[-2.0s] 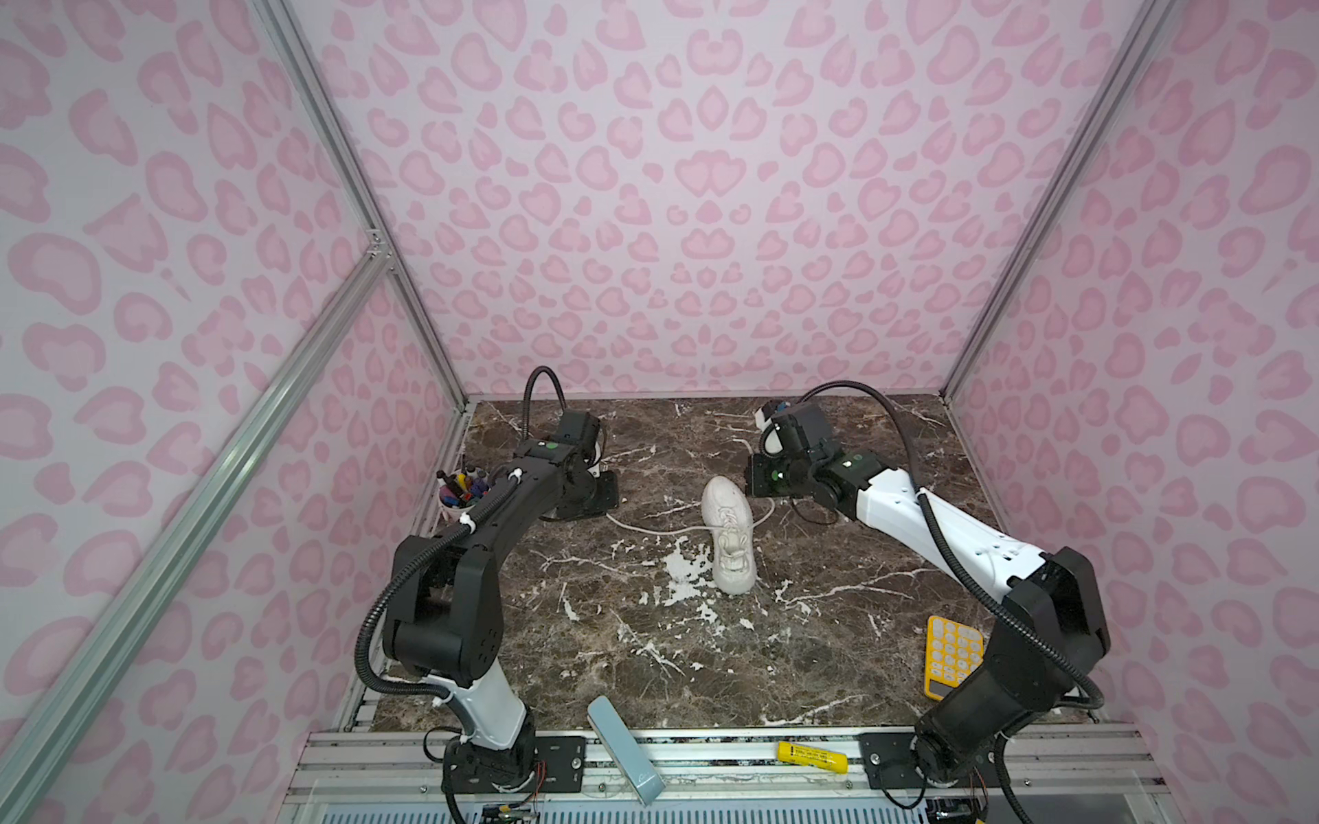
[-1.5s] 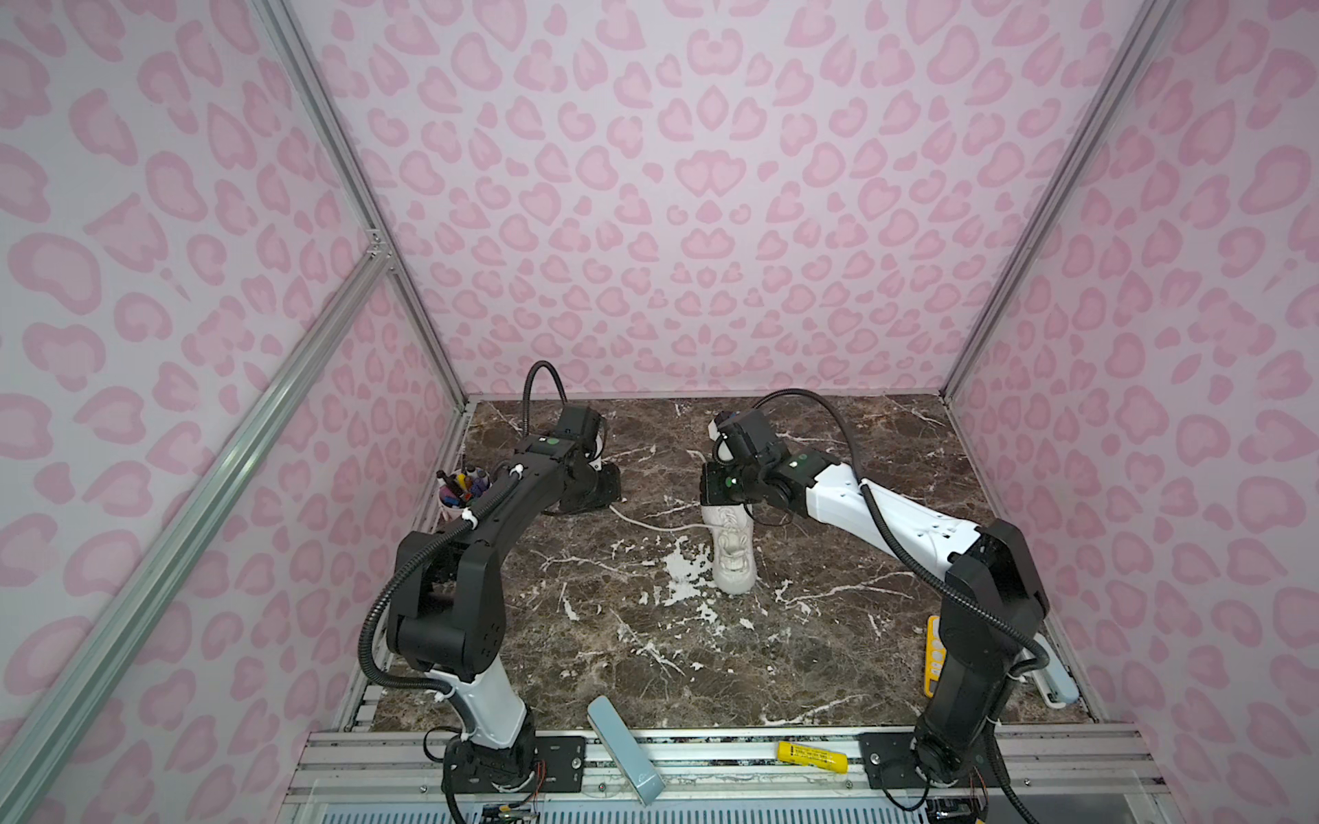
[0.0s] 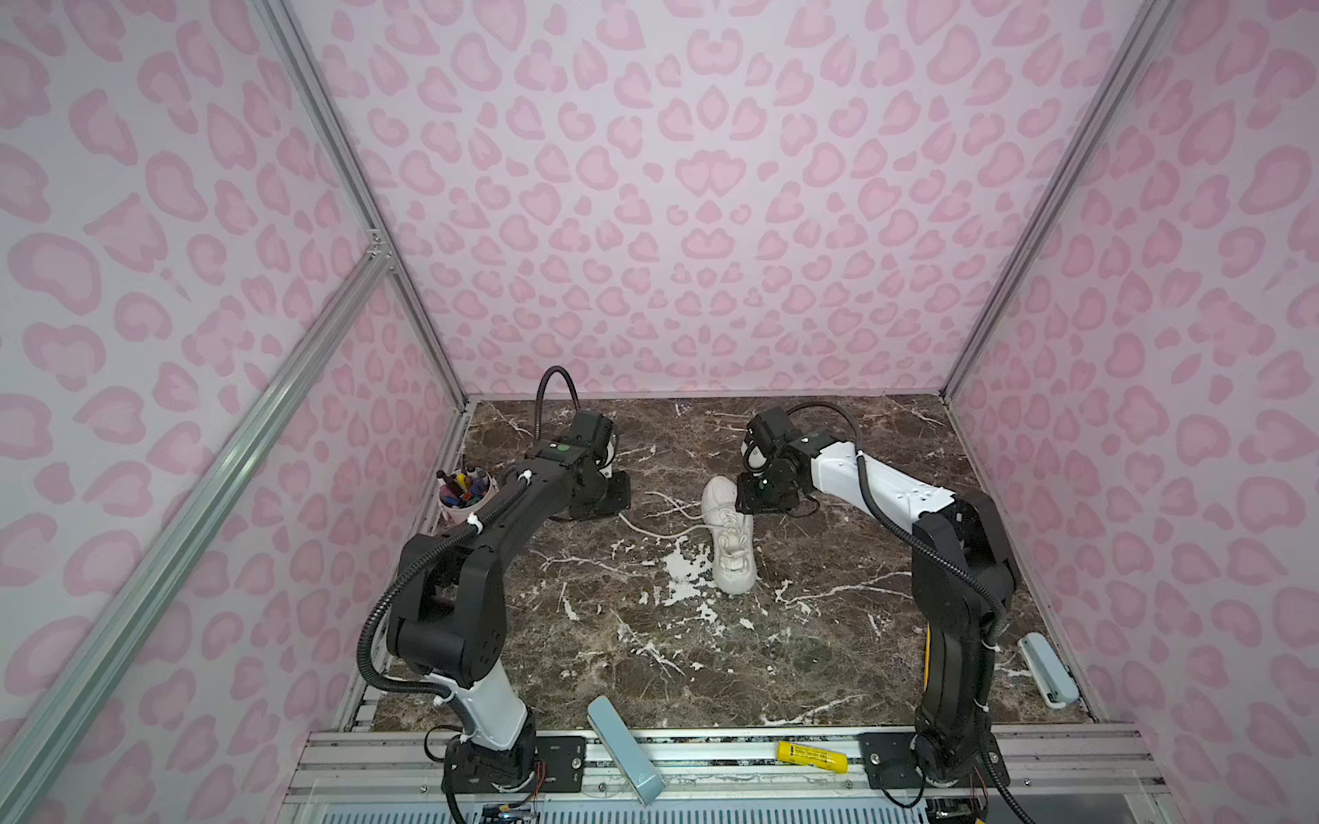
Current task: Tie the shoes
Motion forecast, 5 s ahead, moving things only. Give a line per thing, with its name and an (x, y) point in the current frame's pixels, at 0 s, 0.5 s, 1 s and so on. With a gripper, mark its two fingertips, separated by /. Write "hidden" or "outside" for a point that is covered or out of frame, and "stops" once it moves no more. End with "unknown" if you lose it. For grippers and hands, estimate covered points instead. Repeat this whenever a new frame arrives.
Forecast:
robot's left gripper: (618, 509)/(619, 509) (622, 500)/(623, 500) (620, 517)/(621, 517) (616, 532)/(617, 532) (592, 543)/(619, 536) (583, 537)/(614, 528) (660, 528)/(680, 540) (677, 534)/(695, 547) (682, 534)/(696, 545) (694, 543)/(703, 550) (701, 530)/(701, 531)
robot's right gripper: (737, 508)/(756, 507) (752, 536)/(771, 534) (746, 512)/(767, 511) (745, 495)/(766, 495) (758, 500)/(779, 500) (770, 507)/(791, 507) (782, 513)/(802, 513) (792, 516)/(813, 517) stops

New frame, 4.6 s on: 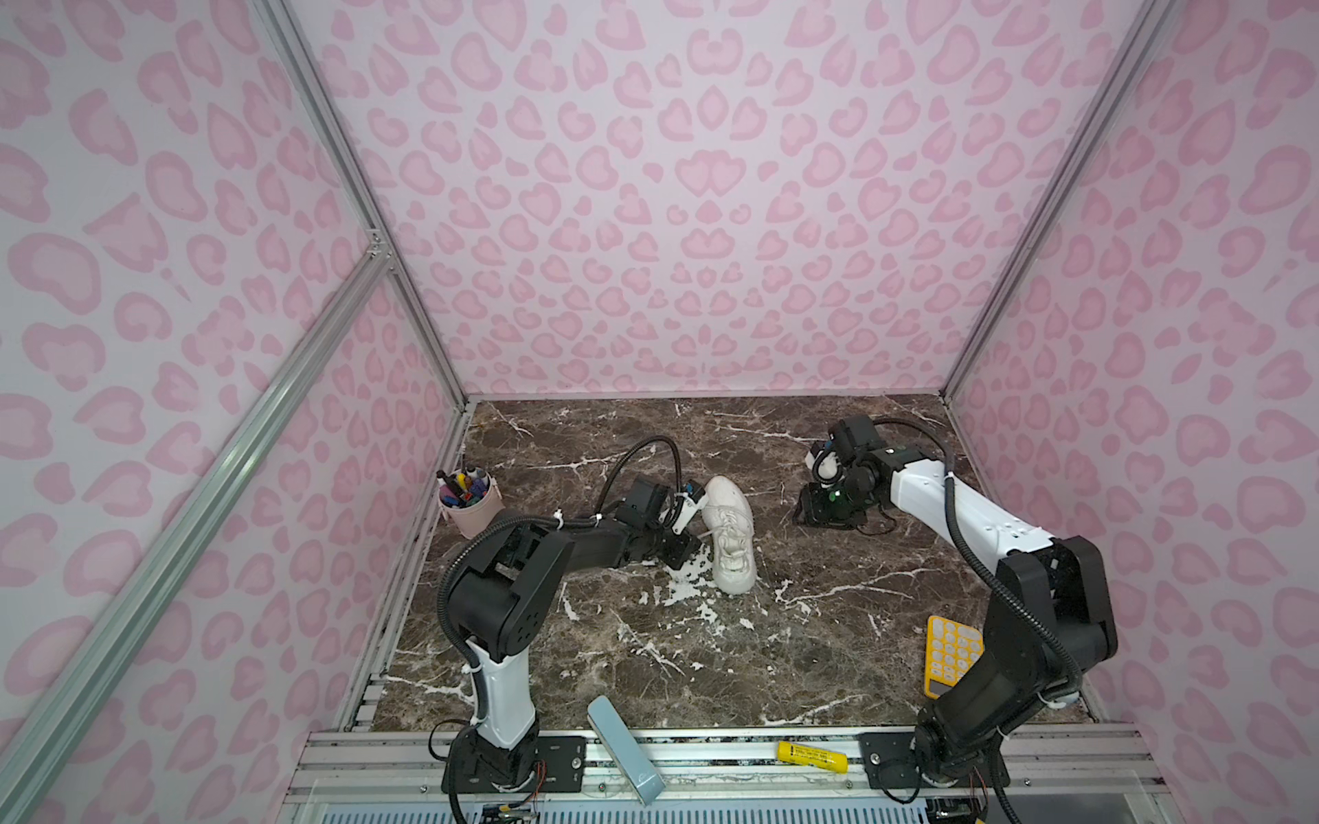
robot's left gripper: (696, 543)/(701, 547) (704, 522)/(705, 523) (717, 507)/(719, 508) (723, 499)/(725, 500) (743, 491)/(744, 491) (748, 498)/(749, 499) (745, 495)/(754, 498) (735, 491)/(752, 498) (701, 481)/(716, 490) (693, 493)/(700, 508) (698, 503)/(702, 518)

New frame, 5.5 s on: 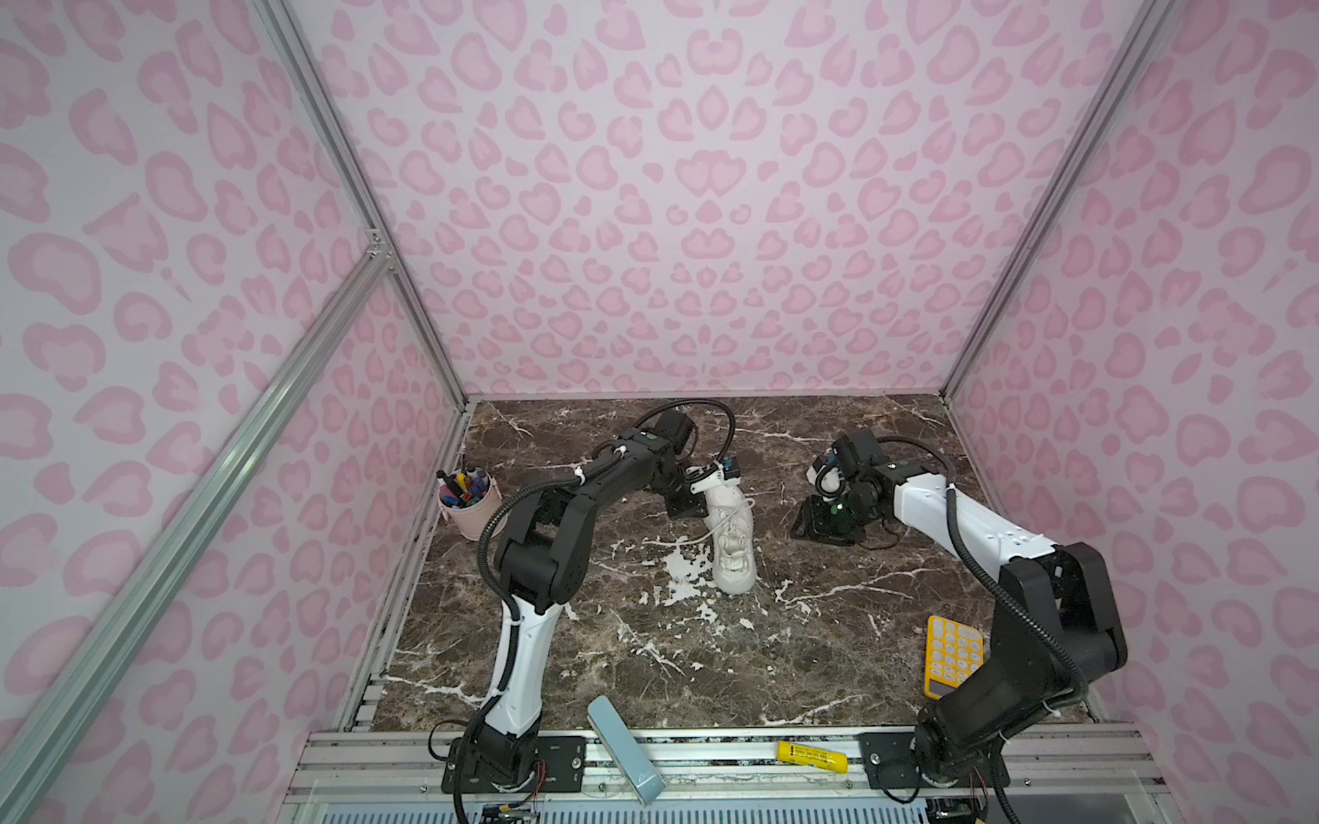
robot's left gripper: (704, 504)/(707, 516) (707, 507)/(709, 517) (707, 510)/(707, 511) (708, 516)/(708, 517) (712, 517)/(712, 518) (715, 519)/(715, 520) (720, 522)/(720, 523) (725, 526)/(725, 527) stops
robot's right gripper: (792, 535)/(811, 538) (792, 534)/(811, 537) (785, 537)/(804, 541) (763, 542)/(774, 547) (753, 546)/(761, 551) (746, 538)/(753, 544) (742, 527)/(747, 532) (740, 523)/(743, 527) stops

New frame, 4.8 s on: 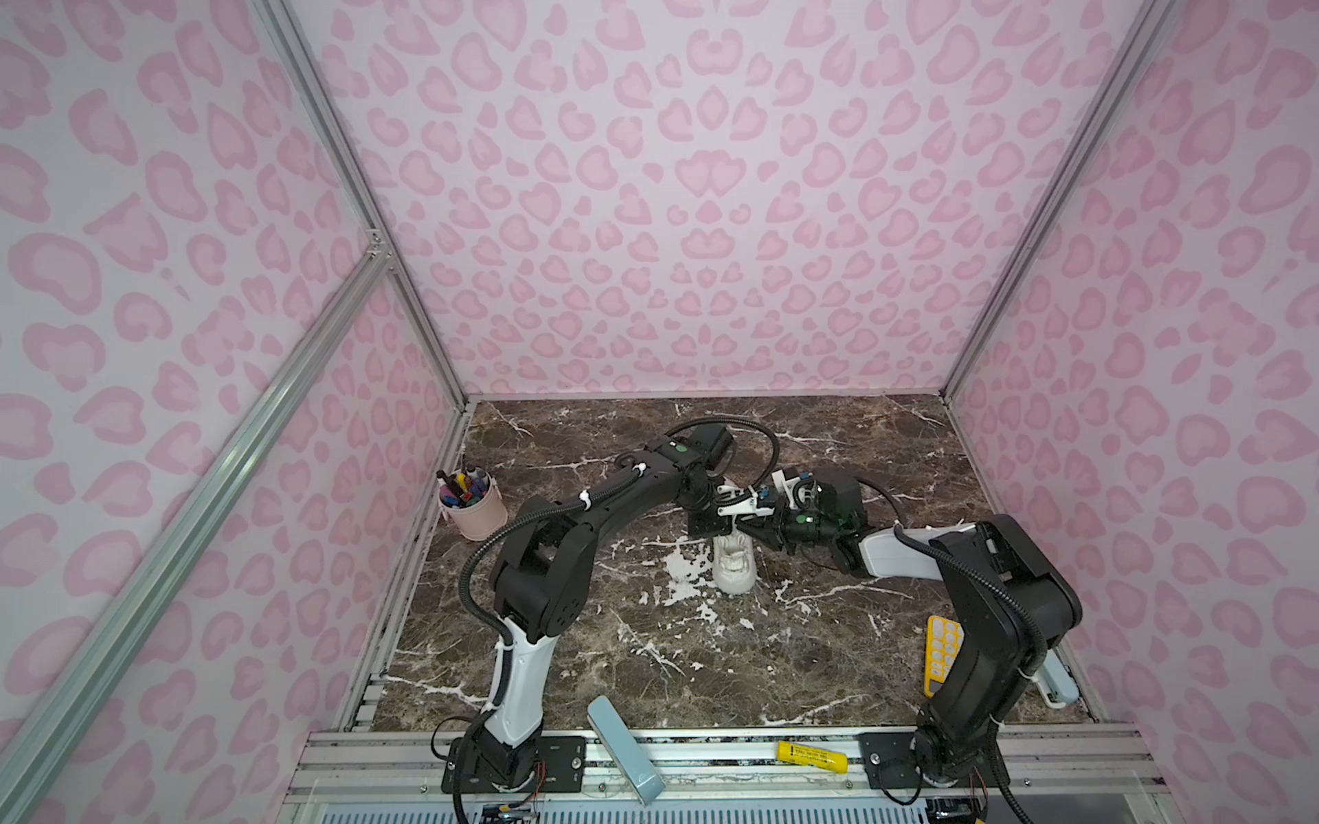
robot's left gripper: (730, 530)/(730, 531) (730, 531)/(730, 533) (730, 527)/(730, 536) (711, 490)/(717, 510) (735, 479)/(747, 496) (742, 486)/(755, 501) (751, 494)/(753, 497) (747, 491)/(747, 492) (735, 492)/(736, 493) (726, 490)/(727, 491) (719, 487)/(720, 488)
robot's right gripper: (733, 518)/(737, 525) (732, 520)/(734, 524) (733, 522)/(733, 522) (733, 522)/(733, 523) (733, 521)/(733, 522) (733, 522)/(733, 522) (733, 523)/(733, 523) (740, 525)/(740, 525) (754, 532)/(754, 532) (763, 545)/(763, 545) (772, 555)/(772, 555)

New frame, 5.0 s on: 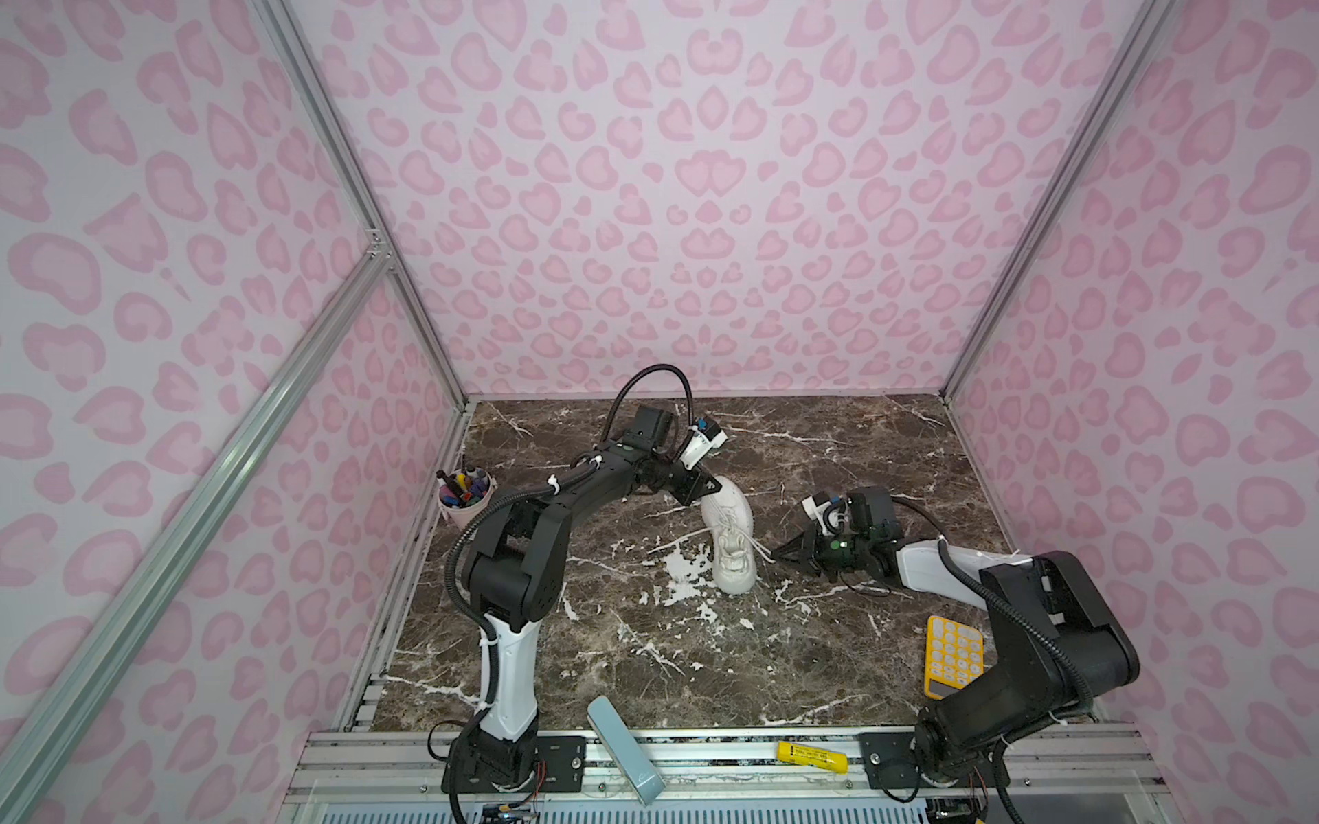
robot's left gripper: (719, 487)/(720, 487) (713, 486)/(714, 487) (711, 486)/(712, 487) (706, 481)/(722, 493) (698, 494)/(716, 506) (704, 518)/(716, 527) (712, 520)/(721, 526) (715, 521)/(725, 529) (717, 525)/(721, 529) stops
robot's right gripper: (773, 555)/(773, 556) (779, 562)/(779, 562) (781, 562)/(781, 562) (781, 548)/(790, 556) (784, 537)/(793, 542) (748, 521)/(756, 524) (740, 523)/(746, 524) (735, 525)/(741, 527) (733, 525)/(739, 527) (725, 520)/(730, 522) (723, 521)/(728, 523)

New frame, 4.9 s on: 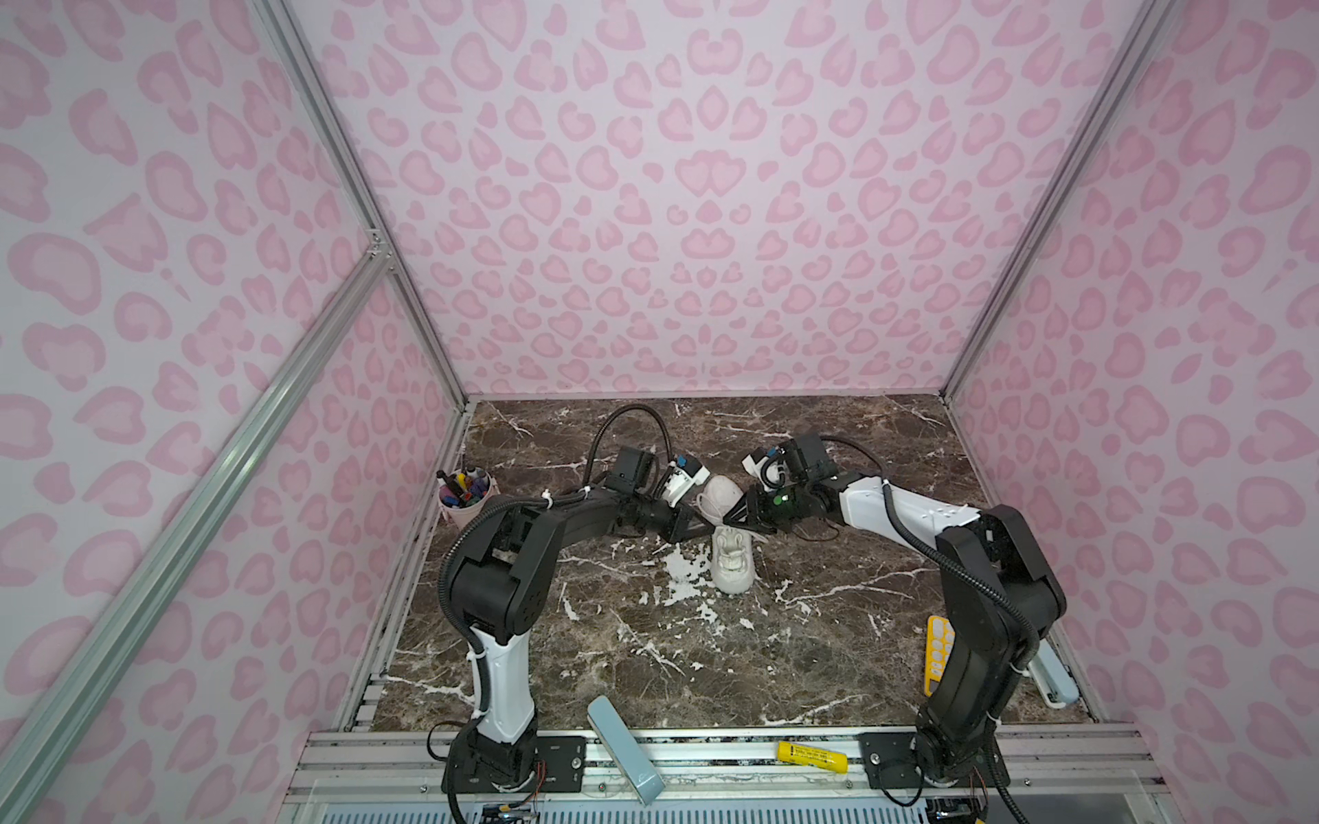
robot's left gripper: (713, 530)/(713, 530) (711, 530)/(711, 530) (692, 531)/(693, 531) (677, 533)/(678, 533) (670, 530)/(680, 535) (678, 487)/(692, 507) (716, 498)/(713, 530) (714, 496)/(705, 524) (718, 504)/(713, 520) (716, 515)/(716, 516) (717, 515)/(717, 517)
robot's right gripper: (723, 521)/(729, 523) (719, 522)/(724, 524) (720, 523)/(725, 525) (720, 523)/(726, 525) (719, 521)/(726, 523) (755, 502)/(763, 505) (796, 508)/(804, 512) (806, 519)/(814, 523) (804, 517)/(813, 521) (795, 539)/(810, 531) (775, 511)/(785, 498)

